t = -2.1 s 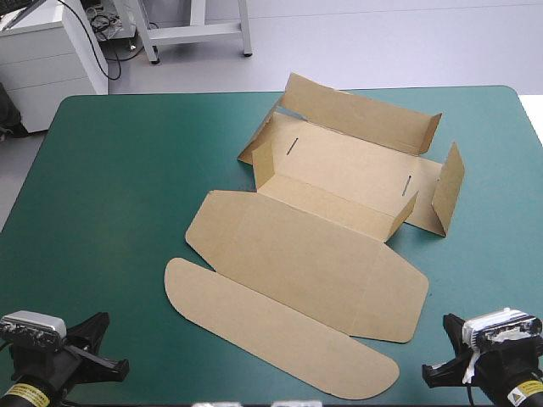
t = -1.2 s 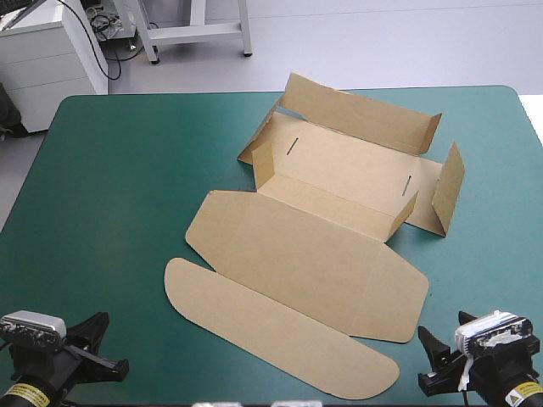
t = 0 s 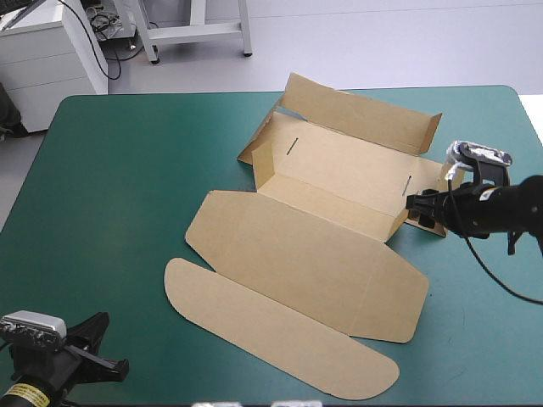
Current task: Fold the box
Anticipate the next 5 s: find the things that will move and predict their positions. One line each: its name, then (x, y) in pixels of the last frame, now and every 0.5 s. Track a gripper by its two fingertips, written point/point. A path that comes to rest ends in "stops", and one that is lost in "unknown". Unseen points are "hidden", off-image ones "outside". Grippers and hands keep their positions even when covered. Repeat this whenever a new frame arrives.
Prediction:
brown cardboard box: (317, 238) (317, 238) (317, 238) (322, 248) (329, 251) (313, 244) (287, 270) (285, 277) stops
right gripper: (411, 215)/(439, 220) (403, 205)/(437, 215) (396, 215)/(420, 220) (395, 218)/(401, 218) (389, 195)/(393, 194) (362, 172)/(365, 168) (309, 191)/(310, 186) (296, 187)/(299, 180) (292, 156)/(303, 138) (345, 140)/(361, 119) (407, 202)/(426, 186)

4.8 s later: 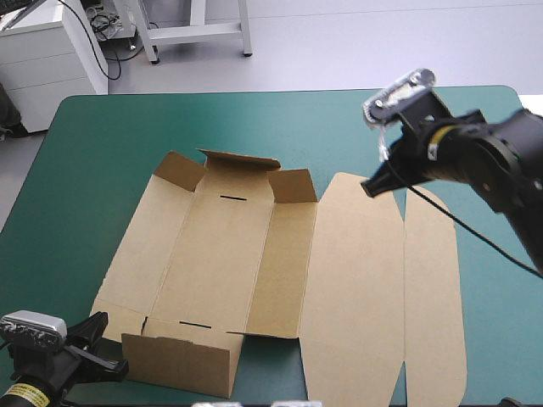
brown cardboard box: (284, 277) (284, 277) (284, 277) (284, 277) (284, 277) (284, 277) (284, 277) (284, 277) (284, 277) (299, 280) (287, 267)
left gripper: (102, 314)/(107, 315) (102, 314)/(107, 315) (96, 312)/(113, 316) (91, 309)/(122, 317) (84, 299)/(133, 311) (69, 268)/(117, 275) (91, 223)/(117, 237) (109, 246)/(131, 257) (138, 257)/(158, 262) (163, 264)/(170, 268) (170, 208)/(173, 211)
right gripper: (389, 159)/(411, 137) (429, 256)/(446, 246) (433, 286)/(444, 280) (435, 310)/(441, 307) stops

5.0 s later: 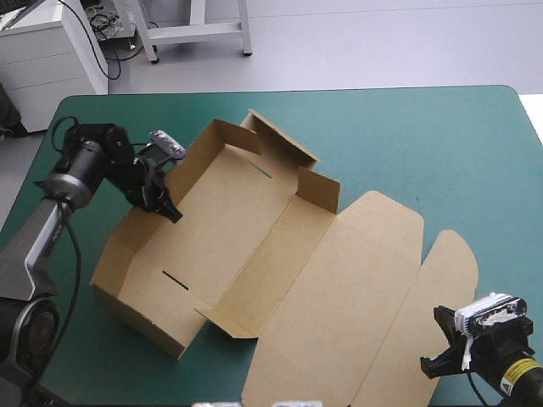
brown cardboard box: (287, 267) (324, 271) (278, 274) (274, 280) (269, 283) stops
left gripper: (170, 208)/(173, 211) (232, 175)/(235, 180) (244, 158)/(244, 163) (243, 164)/(243, 170) (234, 173)/(234, 179) stops
right gripper: (435, 310)/(441, 307) (435, 310)/(441, 307) (435, 310)/(441, 307) (435, 310)/(442, 307) (436, 309)/(443, 306) (431, 307)/(458, 297) (428, 301)/(459, 293) (412, 258)/(437, 253) (393, 207)/(409, 202) (374, 155)/(381, 152) (361, 176)/(367, 174)

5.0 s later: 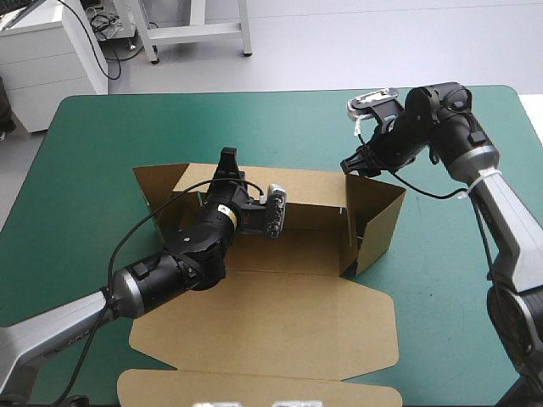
brown cardboard box: (266, 285) (263, 287) (261, 288) (260, 288) (260, 289) (260, 290) (260, 290) (263, 292) (273, 288) (283, 280) (289, 273)
left gripper: (235, 176)/(234, 181) (235, 176)/(234, 181) (236, 176)/(235, 181) (237, 176)/(236, 181) (237, 176)/(236, 182) (237, 177)/(236, 183) (237, 177)/(236, 183) (238, 180)/(237, 187) (240, 185)/(238, 201) (242, 187)/(238, 215) (242, 188)/(237, 228)
right gripper: (361, 176)/(367, 174) (370, 200)/(375, 198) (352, 227)/(357, 224) (331, 236)/(336, 233) (319, 227)/(327, 224) (320, 220)/(338, 216) (322, 228)/(352, 223) (329, 230)/(355, 226) (342, 222)/(353, 220) (353, 214)/(360, 213) (363, 209)/(369, 209)

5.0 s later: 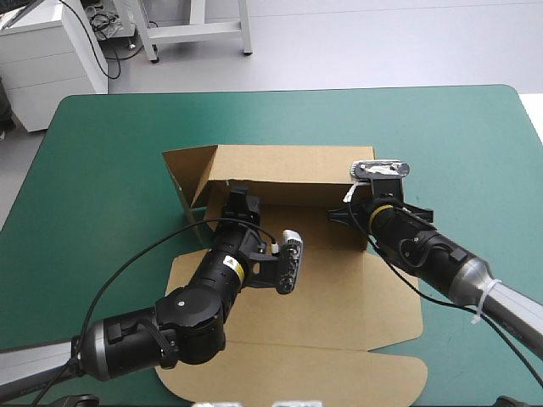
brown cardboard box: (288, 273) (310, 271) (327, 268) (323, 257) (324, 281) (331, 290) (333, 290) (333, 290) (333, 290) (336, 279) (339, 267)
left gripper: (243, 188)/(238, 228) (178, 184)/(178, 203) (125, 184)/(130, 187) (113, 238)/(119, 242) (108, 279)/(114, 282) (107, 288)/(113, 291) (107, 290)/(113, 292) (107, 291)/(113, 293) (107, 291)/(113, 293) (105, 289)/(115, 293) (103, 286)/(117, 293)
right gripper: (363, 209)/(369, 209) (382, 195)/(388, 195) (394, 181)/(400, 181) (381, 174)/(387, 173) (380, 198)/(386, 197) (378, 203)/(385, 201) (373, 183)/(390, 180) (373, 175)/(393, 171) (366, 195)/(384, 191) (380, 184)/(394, 181) (396, 169)/(406, 167)

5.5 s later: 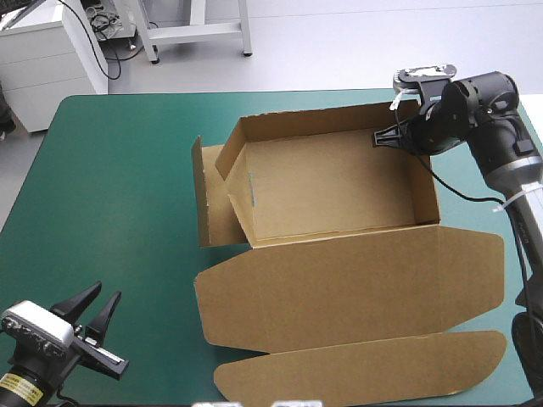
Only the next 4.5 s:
left gripper: (100, 283)/(120, 293) (86, 262)/(132, 281) (83, 205)/(127, 218) (83, 168)/(119, 176) (127, 180)/(149, 187) (172, 193)/(179, 198) (194, 197)/(197, 202) (210, 189)/(212, 194) (227, 175)/(228, 181) (232, 171)/(233, 179)

